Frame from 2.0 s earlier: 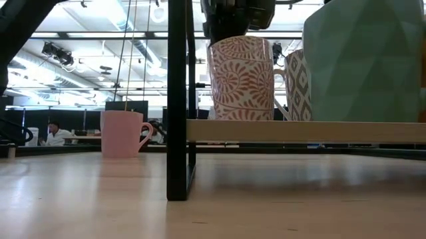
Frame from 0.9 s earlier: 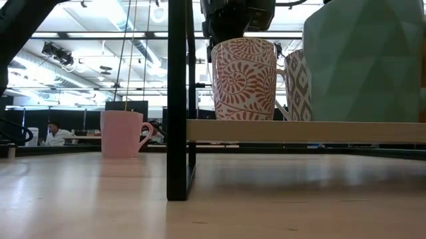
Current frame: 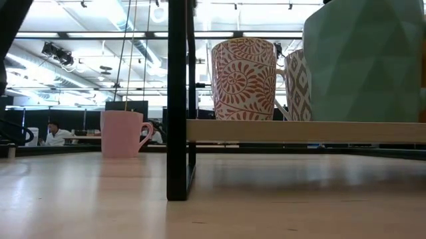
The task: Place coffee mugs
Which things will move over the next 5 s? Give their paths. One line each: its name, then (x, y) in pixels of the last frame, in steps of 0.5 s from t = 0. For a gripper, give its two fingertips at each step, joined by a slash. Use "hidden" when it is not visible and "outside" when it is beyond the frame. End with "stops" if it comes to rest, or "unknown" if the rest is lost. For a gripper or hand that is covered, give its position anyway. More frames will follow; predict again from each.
pink faceted mug: (124, 134) (124, 134) (124, 134) (125, 134) (130, 130) (137, 124) (125, 123) (113, 126) (110, 129) stops
robot's left gripper: (193, 18)/(195, 11) (114, 51)/(119, 48) (107, 101)/(116, 99) (101, 117)/(111, 116) (113, 120)/(118, 119) (132, 112)/(132, 112) (127, 108)/(127, 108) (117, 109)/(117, 109) (117, 109)/(117, 107) (126, 106)/(126, 99) (119, 48)/(115, 37)
robot's right gripper: outside/(325, 1) outside/(325, 1) outside outside outside outside outside outside outside outside outside

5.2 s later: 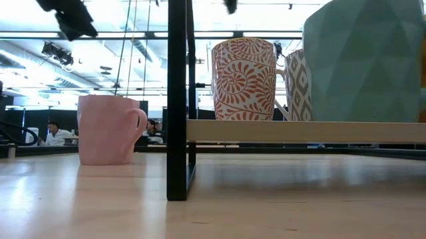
pink faceted mug: (110, 129) (110, 129) (110, 129) (110, 129) (110, 129) (110, 129) (111, 129) (112, 129) (116, 112) (131, 60) (146, 20)
robot's left gripper: (99, 36)/(95, 23) (93, 24)/(87, 11) (90, 26)/(84, 14) stops
robot's right gripper: outside (133, 5)/(135, 12) (111, 59)/(114, 64) (113, 76)/(117, 79) (109, 84)/(116, 91) (112, 98)/(121, 103) (118, 107)/(125, 111) (119, 107)/(120, 108) (121, 100)/(122, 101) (137, 56)/(138, 56) outside

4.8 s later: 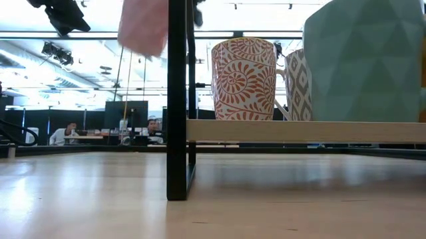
pink faceted mug: (146, 20) hidden hidden (246, 4) (250, 24) (253, 42) (252, 50) (251, 52) stops
robot's right gripper: (154, 15)/(154, 15) outside outside outside (236, 7)/(236, 8) (235, 25)/(235, 26) (232, 38)/(232, 39) (232, 40)/(232, 42) (227, 39)/(228, 47) (228, 19)/(228, 31) outside

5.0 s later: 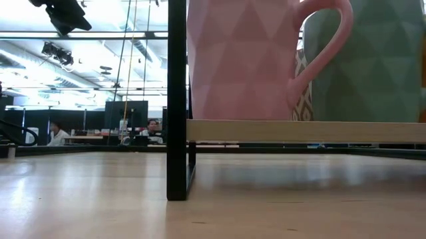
robot's right gripper: outside outside outside outside outside outside outside/(344, 2) (341, 15)/(335, 24) (333, 29)/(329, 37) (328, 56)/(325, 61) (328, 57)/(325, 62)

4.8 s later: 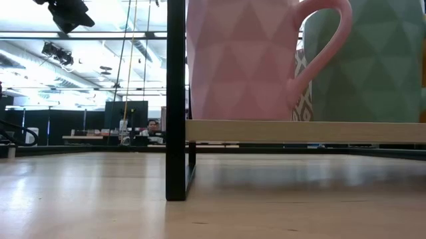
robot's left gripper: (94, 24)/(88, 11) (129, 2)/outside (127, 19)/(119, 10) (110, 24)/(101, 15) (103, 32)/(93, 24) (102, 40)/(92, 31) (105, 43)/(94, 35) (105, 54)/(94, 47) stops

